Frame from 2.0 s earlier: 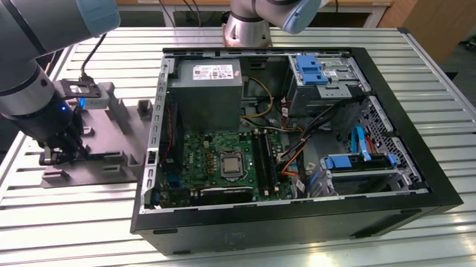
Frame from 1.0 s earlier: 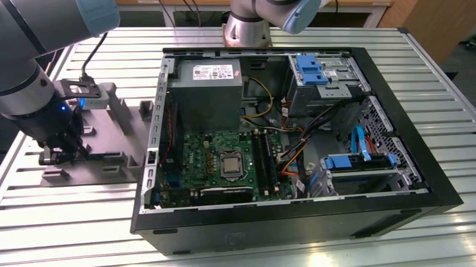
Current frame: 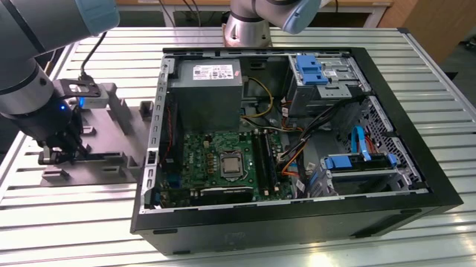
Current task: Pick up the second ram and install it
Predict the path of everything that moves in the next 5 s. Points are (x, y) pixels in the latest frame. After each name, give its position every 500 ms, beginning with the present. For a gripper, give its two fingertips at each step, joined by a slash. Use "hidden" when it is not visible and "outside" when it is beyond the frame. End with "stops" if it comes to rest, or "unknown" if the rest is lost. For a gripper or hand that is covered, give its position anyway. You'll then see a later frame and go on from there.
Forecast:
black RAM stick: (87, 158) (87, 157) (86, 157) (85, 156) (84, 155) (83, 155) (82, 154) (81, 153) (80, 152) (79, 151) (78, 149)
gripper: (84, 157)/(84, 158) (84, 157)/(84, 158) (84, 157)/(84, 158) (83, 157)/(83, 157) (82, 156)/(82, 156) (81, 154)/(81, 155) (81, 154)/(81, 155) (81, 154)/(80, 154) (79, 152)/(79, 153) stops

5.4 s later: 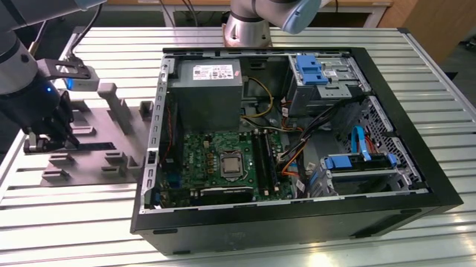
black RAM stick: (77, 148) (75, 147) (74, 146) (73, 144) (72, 142) (70, 140) (68, 138) (66, 136) (65, 134) (64, 132) (63, 130)
gripper: (76, 148)/(75, 149) (74, 147)/(74, 148) (73, 146)/(73, 147) (72, 144)/(72, 145) (71, 143)/(70, 144) (69, 141)/(69, 142) (67, 139)/(67, 140) (65, 137)/(65, 138) (64, 135)/(63, 136) (62, 133)/(62, 134) (60, 131)/(60, 132)

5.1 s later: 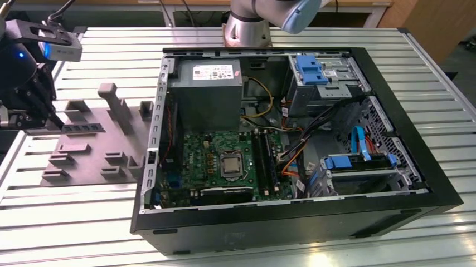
black RAM stick: (62, 130) (61, 127) (59, 125) (57, 122) (55, 119) (53, 116) (50, 113) (46, 109) (43, 106) (40, 102) (37, 99)
gripper: (60, 130)/(59, 131) (58, 128)/(57, 129) (56, 126)/(55, 127) (53, 123)/(53, 124) (51, 121)/(51, 122) (49, 118)/(48, 119) (45, 114)/(44, 114) (42, 111)/(41, 111) (39, 107)/(39, 108) (36, 104)/(36, 105) (33, 101)/(32, 102)

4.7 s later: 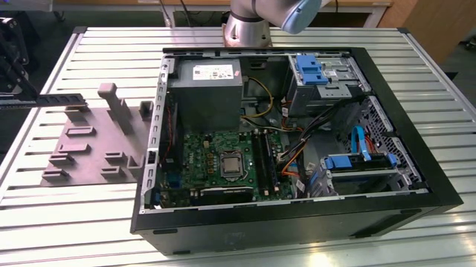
black RAM stick: (39, 101) (36, 97) (33, 93) (30, 89) (27, 85) (24, 81) (24, 80) (24, 79) (24, 78) (26, 78) (29, 78)
gripper: (35, 103)/(34, 104) (32, 99)/(31, 100) (28, 96)/(28, 97) (24, 91)/(24, 92) (21, 87)/(20, 88) (17, 84)/(17, 85) (15, 81)/(14, 82) (15, 81)/(14, 82) (16, 81)/(16, 81) (20, 80)/(19, 81) (23, 80)/(22, 81)

